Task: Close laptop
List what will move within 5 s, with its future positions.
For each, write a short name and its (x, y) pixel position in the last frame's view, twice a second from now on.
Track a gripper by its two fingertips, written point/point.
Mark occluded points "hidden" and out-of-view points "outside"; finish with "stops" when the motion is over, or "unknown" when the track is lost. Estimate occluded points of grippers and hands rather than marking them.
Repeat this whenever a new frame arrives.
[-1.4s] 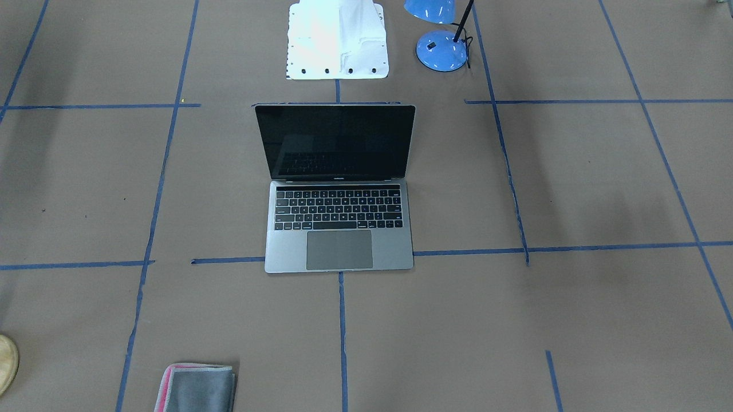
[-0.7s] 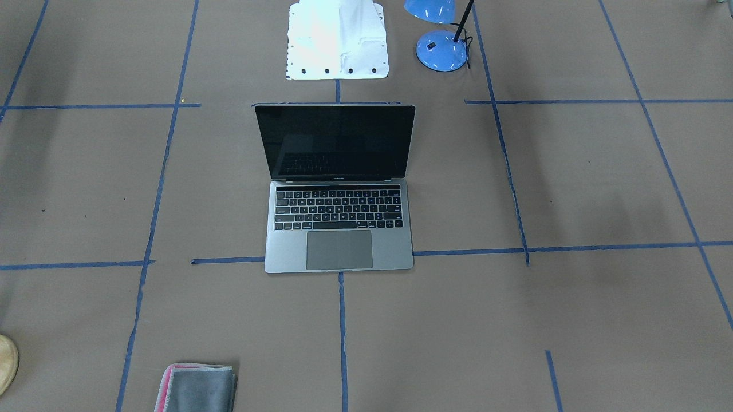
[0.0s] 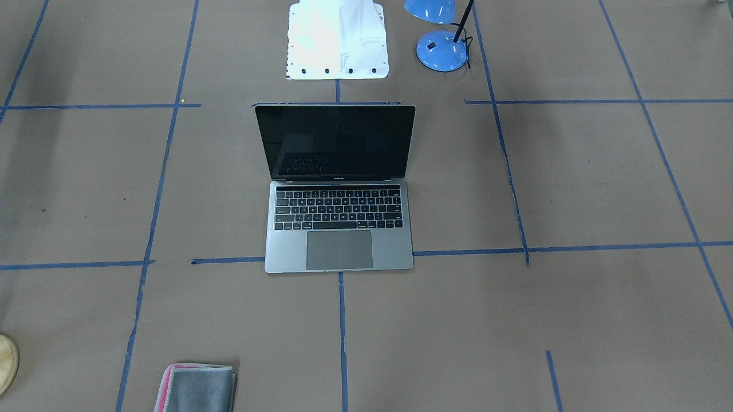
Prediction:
robot's left gripper: outside outside/(713, 150) (671, 168)/(632, 157) (602, 159)/(570, 145) (550, 142)/(519, 127) (500, 126)/(471, 111) (455, 117)/(427, 101) (407, 108)/(394, 100) (390, 101)/(390, 101) (389, 102)/(389, 102) (393, 108)/(393, 108)
robot's right gripper: outside outside (27, 120)/outside (109, 109)/(76, 127) (179, 92)/(151, 111) (229, 75)/(203, 95) (274, 69)/(254, 87) (289, 83)/(287, 84) (286, 89)/(286, 89) (278, 98)/(278, 98) (276, 107)/(276, 107)

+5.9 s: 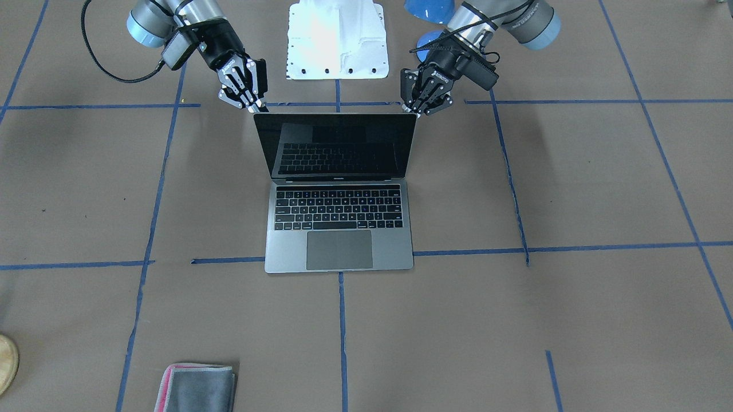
silver laptop: (337, 192) (337, 203) (337, 214) (338, 225) stops
robot's left gripper: (400, 125)/(400, 125) (399, 131)/(399, 130) (397, 148)/(397, 148) (398, 163)/(398, 162) (398, 182)/(398, 182) (401, 204)/(401, 204) (402, 218)/(401, 218) (399, 234)/(399, 234) (410, 232)/(397, 232) (445, 208)/(408, 210) (507, 174)/(465, 174)
robot's right gripper: (267, 118)/(267, 118) (276, 131)/(276, 131) (277, 151)/(277, 151) (275, 173)/(274, 174) (278, 191)/(278, 191) (276, 202)/(276, 202) (282, 216)/(282, 216) (284, 225)/(284, 225) (284, 223)/(270, 222) (271, 202)/(231, 202) (197, 188)/(152, 192)

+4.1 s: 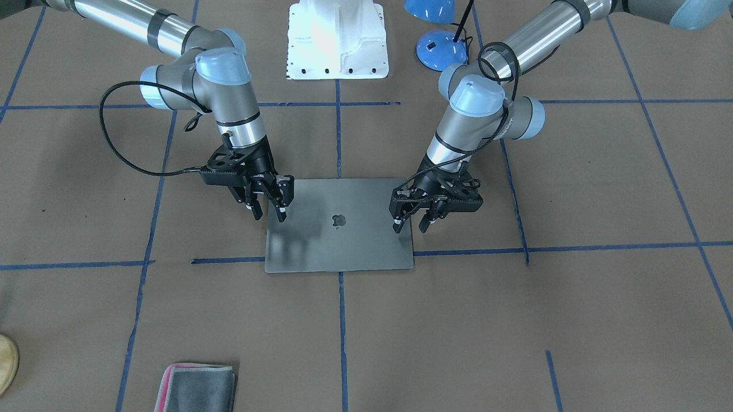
robot's left gripper: (417, 230)/(396, 230) (455, 201)/(416, 202) (527, 169)/(484, 168) (647, 159)/(600, 152) outside/(717, 130) outside outside stops
robot's right gripper: (284, 219)/(263, 218) (261, 199)/(220, 199) (175, 186)/(129, 191) (52, 172)/outside outside outside stops

